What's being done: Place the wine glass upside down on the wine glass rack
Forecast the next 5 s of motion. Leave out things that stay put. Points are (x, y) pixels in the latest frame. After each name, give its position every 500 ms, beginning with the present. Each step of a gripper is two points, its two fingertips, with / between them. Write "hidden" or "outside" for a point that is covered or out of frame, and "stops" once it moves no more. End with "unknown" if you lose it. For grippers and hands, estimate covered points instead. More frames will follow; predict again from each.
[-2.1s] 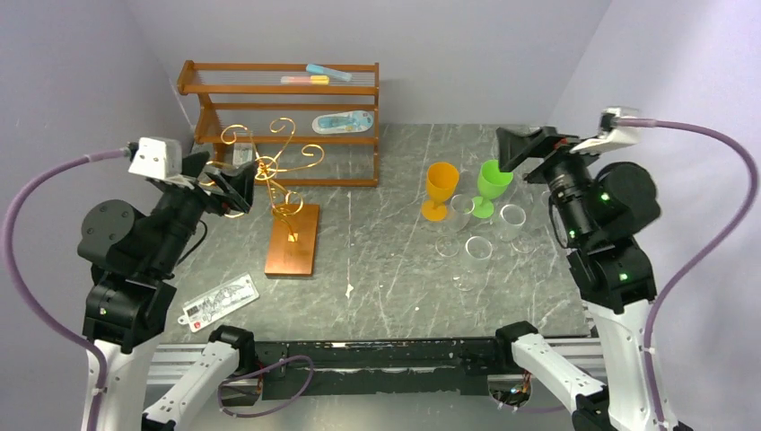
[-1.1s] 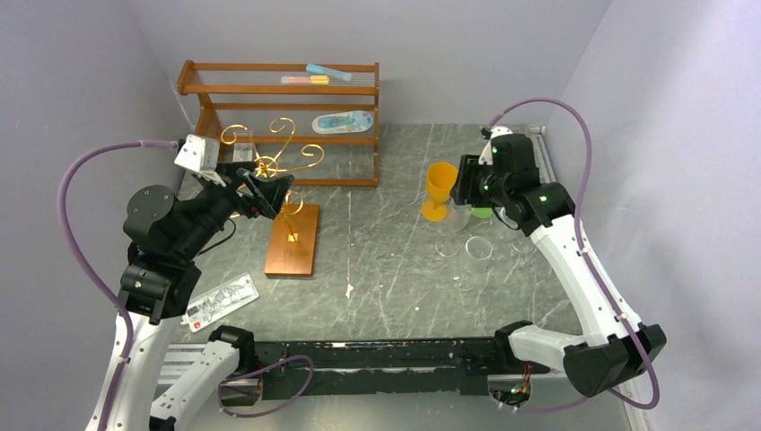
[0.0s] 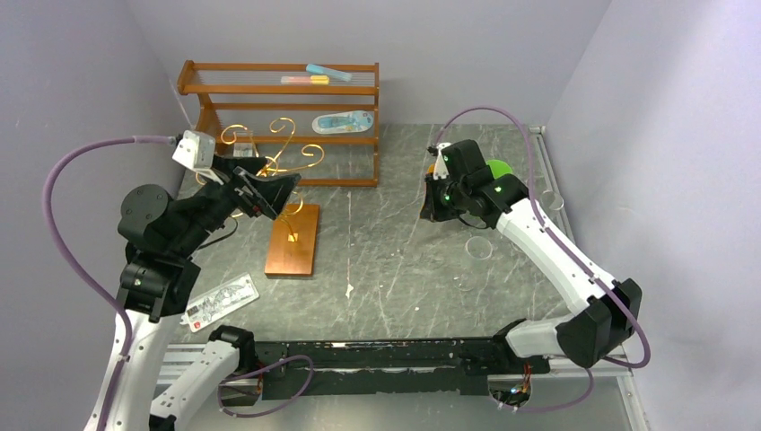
clear wine glass: (451, 223) (407, 180) (415, 134) (418, 128) (417, 137) (412, 140) (406, 143) (393, 172) (391, 205) (394, 222) (393, 221)
robot's left gripper: (266, 159)/(297, 173) (260, 151)/(291, 158) (309, 125)/(325, 129) (384, 133)/(395, 132) (391, 120)/(397, 118) (373, 109)/(377, 108) (369, 107)/(369, 107) (372, 132)/(373, 133) (395, 185)/(396, 186) (402, 196)/(402, 197) (391, 184)/(401, 205)
robot's right gripper: (424, 215)/(424, 215) (423, 175)/(424, 175) (439, 149)/(439, 149) (456, 148)/(456, 148) (451, 158)/(451, 158) (453, 161)/(453, 161) (450, 174)/(450, 168) (443, 189)/(462, 180) (401, 210)/(404, 192) (389, 224)/(388, 214) (385, 214)/(385, 213)

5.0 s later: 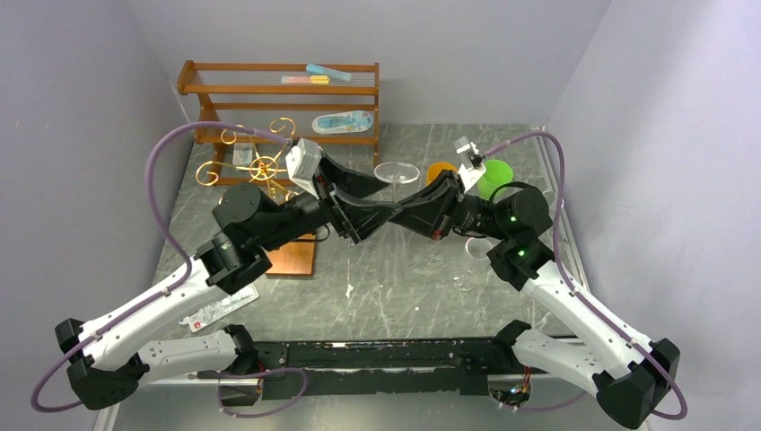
clear wine glass: (394, 223) (375, 185) (349, 169) (326, 168) (318, 172) (315, 177) (317, 183) (323, 186) (325, 183) (321, 178) (316, 176)
robot's left gripper: (388, 182)/(401, 205) (309, 164)/(340, 186) (250, 152)/(287, 170) (252, 151)/(292, 168) (255, 153)/(296, 169) (258, 154)/(298, 170) (258, 154)/(299, 170) (260, 155)/(300, 171) stops
robot's right gripper: (385, 212)/(385, 211) (368, 163)/(369, 162) (335, 146)/(336, 146) (314, 153)/(315, 152) (308, 160)/(309, 158) (305, 168)/(305, 167) (305, 174)/(305, 173) (311, 185)/(311, 183) (316, 170)/(316, 169) (314, 168)/(314, 166) (319, 182)/(325, 167)

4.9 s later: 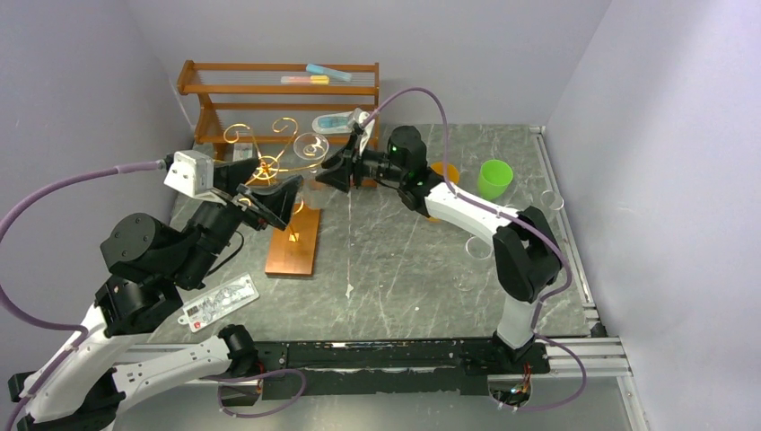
orange wine glass: (440, 191) (440, 191) (440, 191) (440, 191) (435, 189) (433, 168) (443, 154) (437, 159) (436, 157) (426, 157) (410, 178)
robot's left gripper: (259, 159)/(300, 175) (262, 163)/(302, 179) (274, 168)/(311, 187) (297, 172)/(333, 193) (309, 173)/(344, 192) (326, 169)/(358, 185) (365, 169)/(385, 165) (401, 158)/(413, 146) (409, 140)/(414, 136) (404, 139)/(405, 139) (398, 162)/(399, 162)
robot's right gripper: (315, 177)/(320, 165) (346, 178)/(361, 161) (409, 168)/(436, 166) (416, 182)/(432, 182) (421, 182)/(421, 182) (432, 167)/(432, 167) (456, 163)/(456, 163) (453, 170)/(453, 170) (453, 170)/(453, 170) (447, 187)/(446, 179) (456, 192)/(469, 175)

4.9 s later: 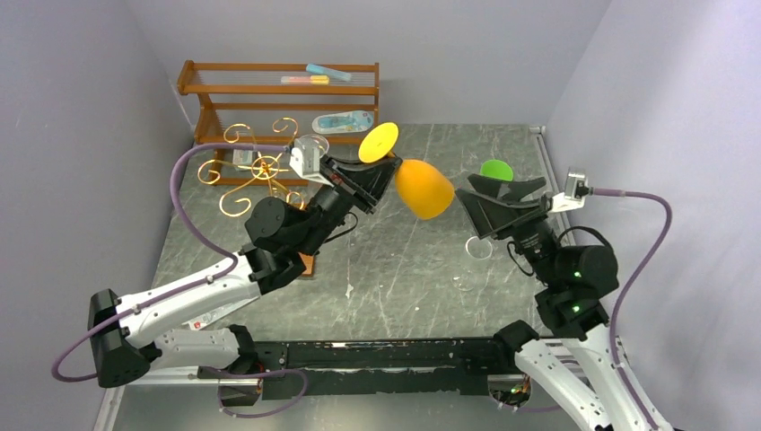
orange wine glass: (411, 175) (402, 203) (402, 213) (405, 210) (404, 207) (399, 213) (376, 195) (337, 186) (303, 186) (298, 203) (293, 215)
robot's left gripper: (398, 157)/(399, 157) (402, 192)/(403, 193) (407, 205)/(408, 207) (393, 211)/(411, 236) (390, 211)/(409, 217) (394, 205)/(396, 204) (383, 192)/(383, 192) (339, 179)/(339, 179) (302, 174)/(302, 174) (297, 191)/(297, 191) (292, 200)/(292, 199)
robot's right gripper: (458, 189)/(469, 175) (425, 186)/(431, 171) (411, 189)/(413, 190) (414, 192)/(414, 192) (412, 190)/(412, 190) (409, 197)/(409, 197) (408, 190)/(414, 195) stops

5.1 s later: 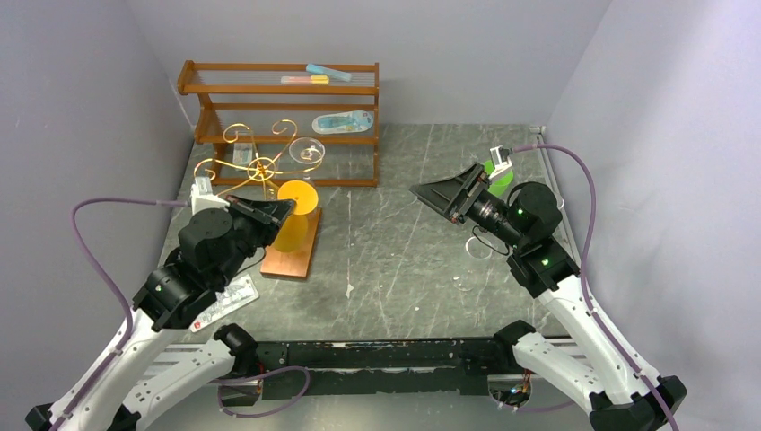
orange wine glass: (293, 217) (295, 216) (295, 213) (289, 212) (282, 215) (278, 217) (283, 219) (277, 223) (278, 225) (285, 223) (288, 232)
robot's left gripper: (289, 201)/(289, 201) (286, 200)/(286, 199) (286, 197)/(286, 197) (276, 193)/(276, 193) (264, 197)/(264, 196) (265, 204)/(265, 204) (276, 205)/(276, 205) (267, 210)/(267, 210) (270, 213)/(270, 212) (278, 209)/(278, 207) (281, 213)/(284, 200)

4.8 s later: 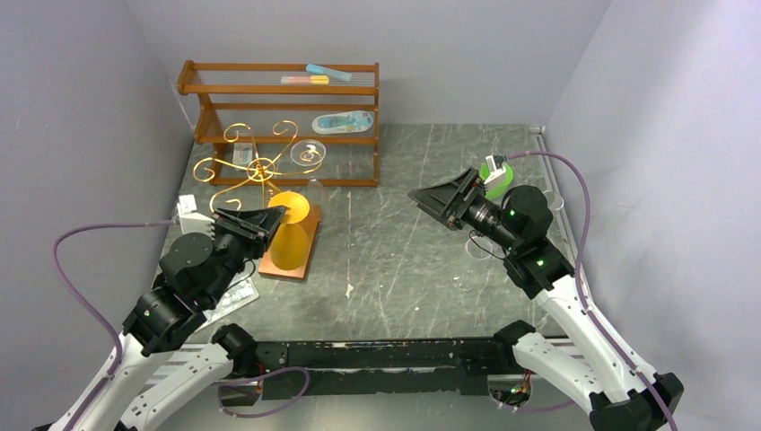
green wine glass: (491, 187) (491, 187) (491, 187) (491, 187) (491, 187) (491, 187) (489, 185) (487, 183) (485, 175) (476, 152) (467, 135)
robot's left gripper: (281, 212)/(282, 206) (276, 218)/(281, 195) (277, 225)/(288, 207) (285, 223)/(303, 210) (283, 230)/(309, 238) (253, 190)/(278, 221) (298, 155)/(330, 169) (288, 149)/(320, 164) (294, 150)/(325, 165) (311, 149)/(339, 161) (368, 151)/(380, 142)
robot's right gripper: (411, 193)/(419, 202) (410, 193)/(418, 202) (410, 194)/(419, 203) (409, 195)/(421, 204) (436, 189)/(463, 195) (461, 173)/(487, 180) (465, 174)/(482, 178) (467, 157)/(491, 163) (472, 169)/(472, 169) (475, 142)/(475, 142) (483, 142)/(483, 142)

